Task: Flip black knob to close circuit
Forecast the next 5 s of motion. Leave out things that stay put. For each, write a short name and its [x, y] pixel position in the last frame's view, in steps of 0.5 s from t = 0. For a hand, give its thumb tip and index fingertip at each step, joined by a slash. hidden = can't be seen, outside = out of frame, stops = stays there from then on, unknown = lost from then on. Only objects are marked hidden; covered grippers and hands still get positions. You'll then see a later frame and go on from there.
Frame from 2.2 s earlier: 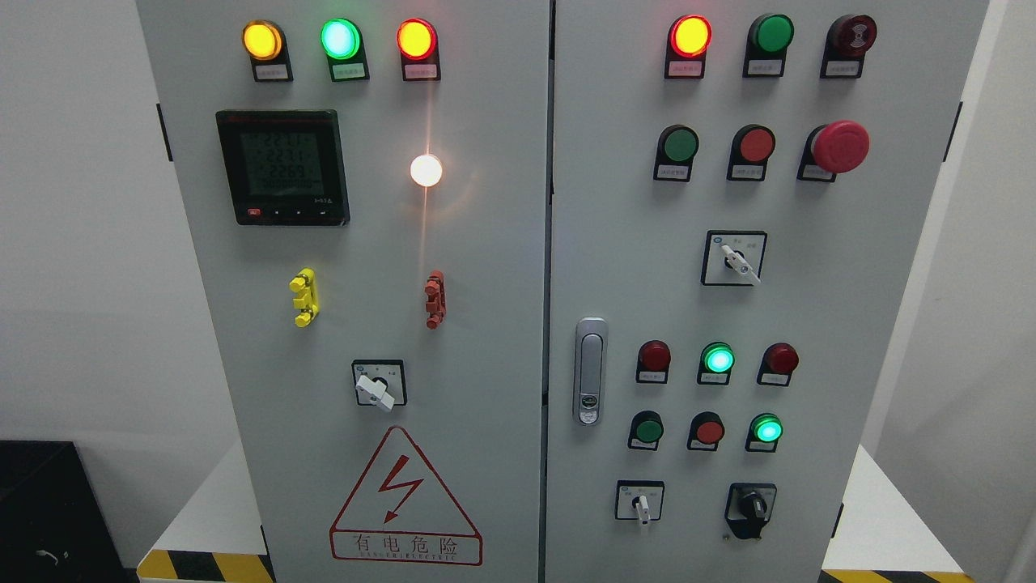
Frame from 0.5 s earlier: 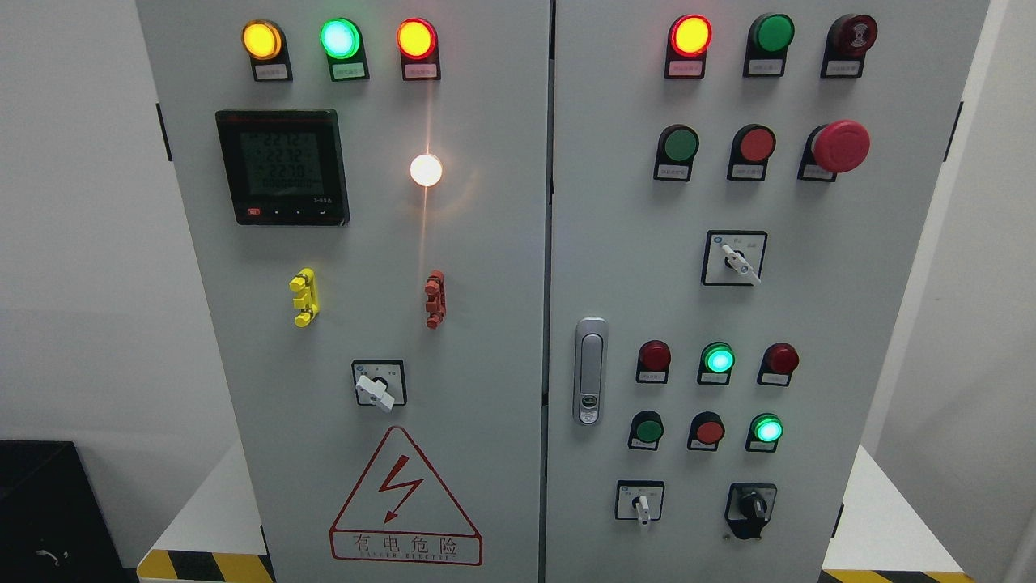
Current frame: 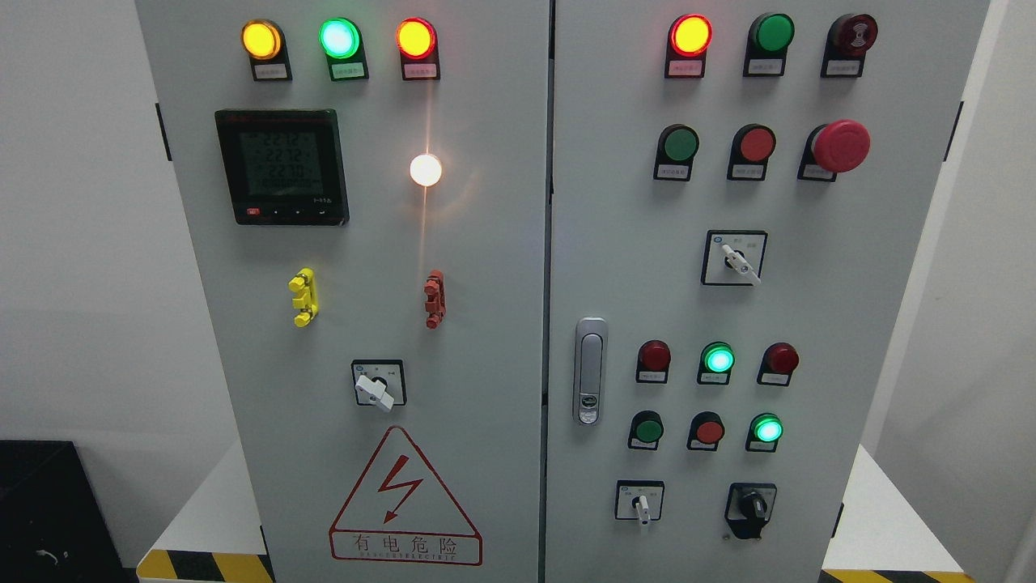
five-fingered robot hand: outside outside outside outside outside outside outside outside [720, 552]/[785, 543] [729, 540]/[794, 533] [735, 530]/[799, 523]

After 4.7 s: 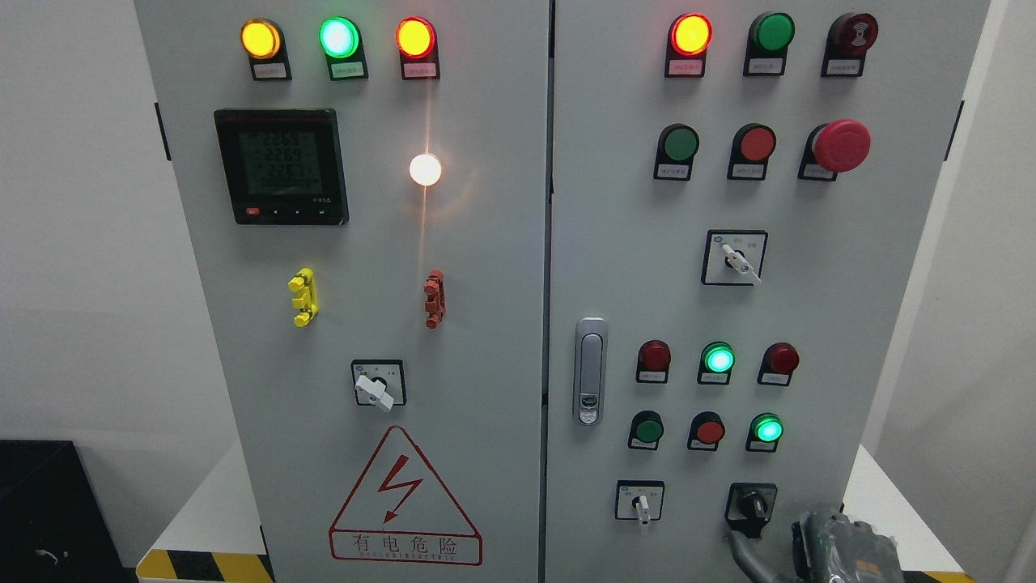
five-fingered robot hand: [733, 534]/[798, 528] [736, 526]/[800, 520] [738, 525]/[805, 519] [741, 526]/[809, 518] [745, 527]/[812, 518] [749, 528]/[815, 518] [753, 529]/[818, 517] [757, 530]/[821, 515] [758, 530]/[822, 512] [756, 526]/[822, 510] [744, 529]/[808, 516]

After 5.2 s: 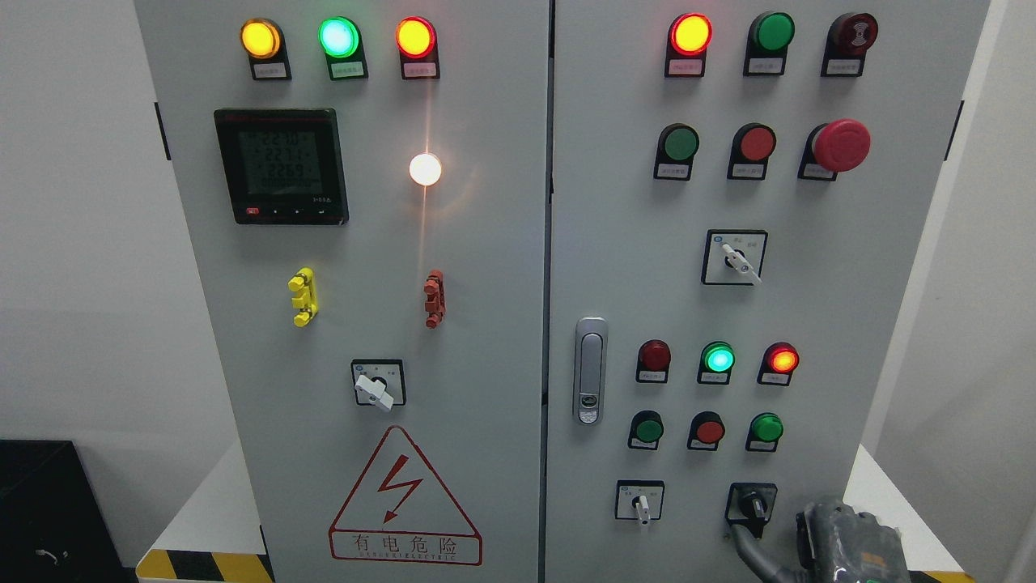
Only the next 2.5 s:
five-fingered robot hand: [738, 530]/[801, 518] [719, 536]/[783, 525] [714, 549]/[781, 535] [718, 566]/[777, 557] [735, 579]/[769, 576] [743, 581]/[775, 578]

